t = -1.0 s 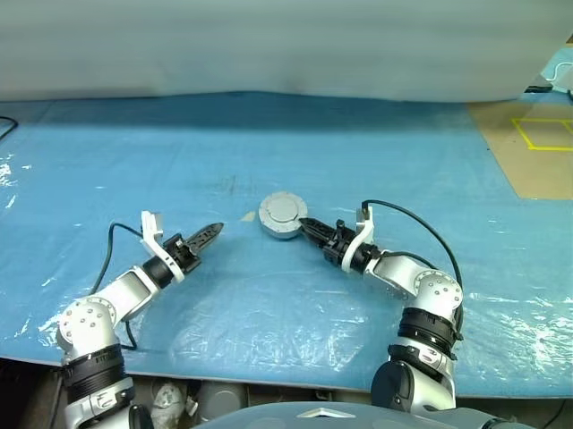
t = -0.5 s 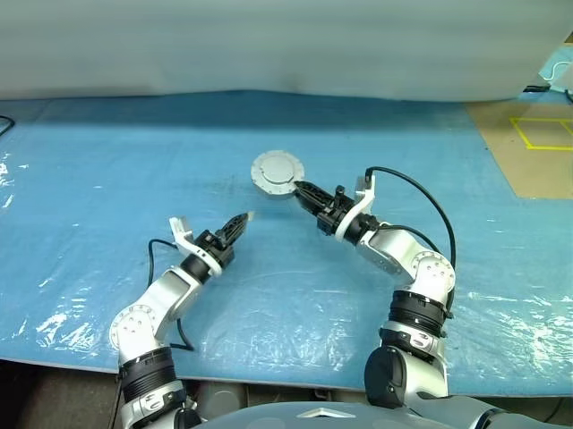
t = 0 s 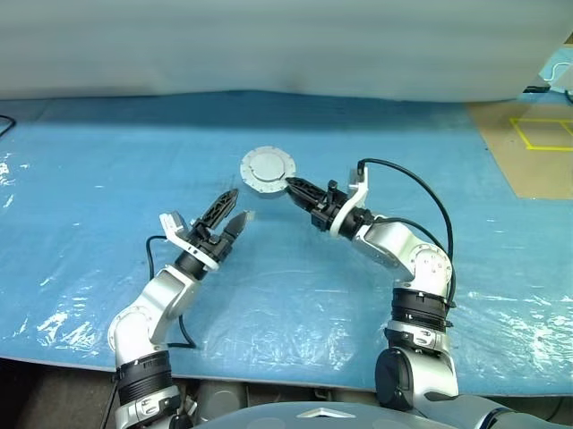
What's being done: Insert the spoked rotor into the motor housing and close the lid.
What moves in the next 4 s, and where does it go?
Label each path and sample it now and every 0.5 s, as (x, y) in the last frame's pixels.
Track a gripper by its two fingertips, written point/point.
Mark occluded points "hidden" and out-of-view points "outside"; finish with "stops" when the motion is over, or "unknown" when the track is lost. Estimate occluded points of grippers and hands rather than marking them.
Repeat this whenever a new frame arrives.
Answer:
gray round motor housing: (268, 172) (254, 188) (249, 199) (239, 192) (229, 166) (222, 179) (216, 189) stops
left gripper: (238, 189)/(247, 212) (248, 181)/(254, 206) (253, 185)/(256, 208) (245, 178)/(247, 199) (235, 154)/(235, 173) (222, 174)/(214, 193) (212, 223)/(208, 227) (209, 214)/(241, 228) (212, 215)/(243, 231)
right gripper: (285, 179)/(286, 189) (271, 194)/(273, 203) (267, 204)/(270, 214) (296, 218)/(311, 223) (329, 239)/(360, 228) (318, 249)/(348, 235) (310, 253)/(339, 239) (324, 240)/(357, 229) (327, 240)/(360, 230)

